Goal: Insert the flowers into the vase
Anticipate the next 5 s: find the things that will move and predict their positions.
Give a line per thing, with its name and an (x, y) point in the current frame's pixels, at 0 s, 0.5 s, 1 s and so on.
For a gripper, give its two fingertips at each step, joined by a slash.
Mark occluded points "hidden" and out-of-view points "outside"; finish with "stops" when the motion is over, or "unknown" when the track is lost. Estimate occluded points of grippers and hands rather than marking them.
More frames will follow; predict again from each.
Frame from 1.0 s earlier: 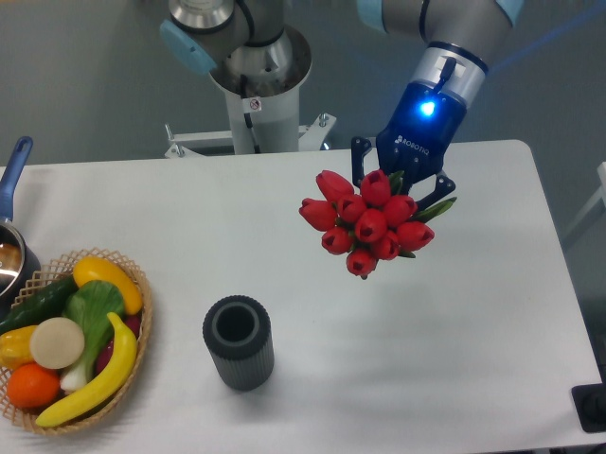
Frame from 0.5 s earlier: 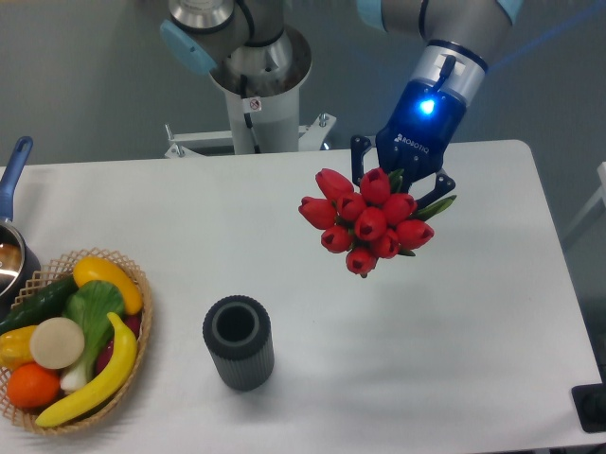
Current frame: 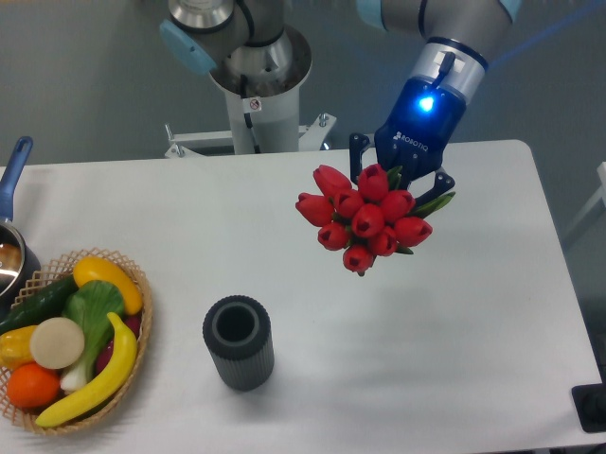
red tulip bouquet: (365, 218) (329, 217) (263, 223) (239, 200) (217, 212) (219, 230) (223, 249) (235, 264) (240, 273) (242, 282) (246, 292)
gripper: (379, 236)/(358, 225) (348, 236)/(327, 222) (274, 260)/(255, 243) (253, 245)/(235, 226) (221, 254)/(206, 233) (213, 272)/(199, 250) (220, 285)/(206, 264) (233, 300)/(219, 279) (239, 303)/(225, 282) (241, 310)/(227, 290) (245, 321)/(231, 301)

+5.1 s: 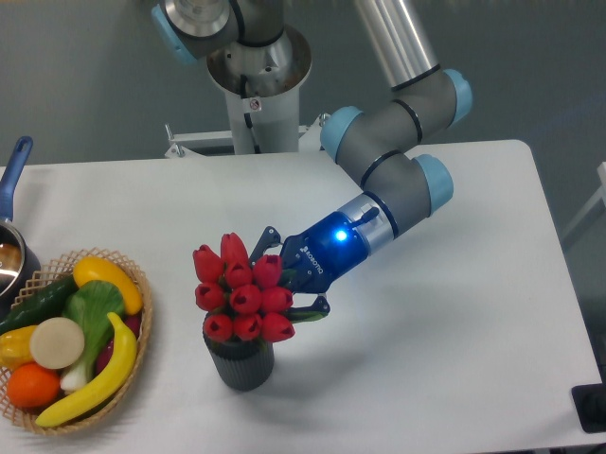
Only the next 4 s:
red tulip bouquet: (246, 293) (245, 299) (245, 302) (246, 306) (245, 309) stops
gripper: (245, 322)/(231, 301) (245, 326)/(232, 306) (245, 328)/(231, 308) (246, 332)/(232, 311) (247, 333)/(231, 310) (261, 339)/(228, 291) (270, 330)/(232, 279) (322, 295)/(276, 254) (422, 234)/(366, 211)

